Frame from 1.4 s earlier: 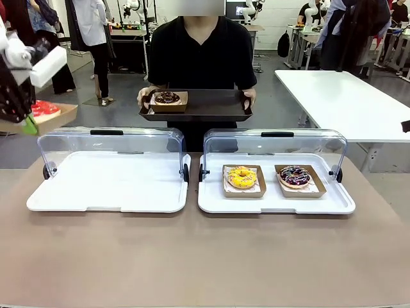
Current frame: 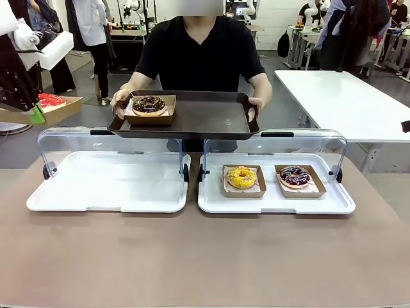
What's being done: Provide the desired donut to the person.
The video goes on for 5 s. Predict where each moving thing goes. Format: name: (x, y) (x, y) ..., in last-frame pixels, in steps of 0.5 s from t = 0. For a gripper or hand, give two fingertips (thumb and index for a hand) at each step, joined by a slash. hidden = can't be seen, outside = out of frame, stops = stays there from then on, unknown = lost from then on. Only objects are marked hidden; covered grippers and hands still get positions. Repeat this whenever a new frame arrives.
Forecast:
red donut in cardboard box: (43, 110) (85, 84) (152, 87) (210, 95) (208, 96) (203, 105) (203, 107) (202, 107) (200, 106) (202, 103) (220, 97)
chocolate donut in cardboard box: (151, 110) (151, 109) (151, 109) (151, 109) (150, 109) (149, 110) (149, 110) (147, 109) (146, 109) (149, 106) (175, 100)
dark serving tray: (184, 115) (184, 114) (184, 114) (183, 114) (183, 114) (182, 114) (182, 114) (180, 114) (179, 113) (181, 110) (205, 104)
hand on the left: (126, 94)/(121, 116) (126, 94)/(122, 116) (126, 94)/(122, 116) (126, 94)/(122, 116) (126, 94)/(122, 116) (126, 95)/(121, 117) (126, 95)/(121, 117) (124, 95)/(119, 116) (122, 94)/(118, 116) (124, 93)/(121, 113) (148, 93)/(150, 108)
hand on the right: (250, 100)/(250, 119) (250, 100)/(250, 119) (250, 99)/(250, 118) (249, 99)/(249, 118) (249, 98)/(249, 117) (248, 99)/(248, 118) (247, 99)/(247, 118) (245, 98)/(245, 117) (242, 97)/(243, 116) (242, 95)/(243, 112) (251, 90)/(256, 103)
robot's left gripper: (41, 123)/(41, 123) (87, 93)/(87, 93) (192, 97)/(192, 97) (232, 107)/(232, 106) (228, 104)/(228, 104) (221, 118)/(221, 106) (223, 115)/(221, 99) (222, 115)/(220, 98) (219, 114)/(217, 97) (135, 83)/(144, 65) (9, 124)/(31, 102)

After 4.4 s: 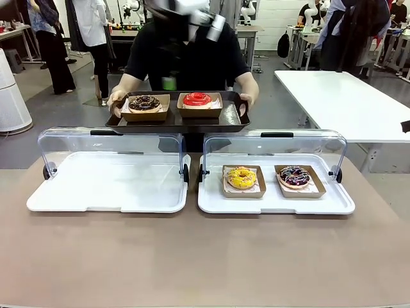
red donut in cardboard box: (199, 105) (214, 98) (244, 94) (274, 89) (293, 91) (313, 92) (330, 99) (337, 103) stops
chocolate donut in cardboard box: (145, 108) (167, 101) (210, 100) (259, 99) (293, 101) (326, 103) (349, 110) (357, 114) stops
dark serving tray: (178, 112) (198, 104) (234, 101) (272, 97) (297, 98) (322, 100) (342, 106) (349, 110) stops
hand on the left: (122, 94)/(118, 115) (141, 92)/(141, 108) (184, 97)/(189, 109) (240, 100)/(245, 108) (283, 104)/(286, 111) (326, 109)/(327, 115) (354, 118)/(359, 125) (362, 123)/(369, 130) stops
hand on the right: (241, 96)/(242, 114) (247, 91)/(251, 105) (268, 86)/(275, 97) (289, 79)/(296, 87) (297, 80)/(301, 87) (305, 82)/(306, 88) (318, 89)/(316, 89) (325, 93)/(323, 91) stops
robot's left gripper: (163, 88)/(169, 71) (24, 112)/(43, 91) outside/(13, 113) outside/(14, 113) outside/(19, 118) outside/(17, 111) outside/(5, 103) outside/(2, 104) stops

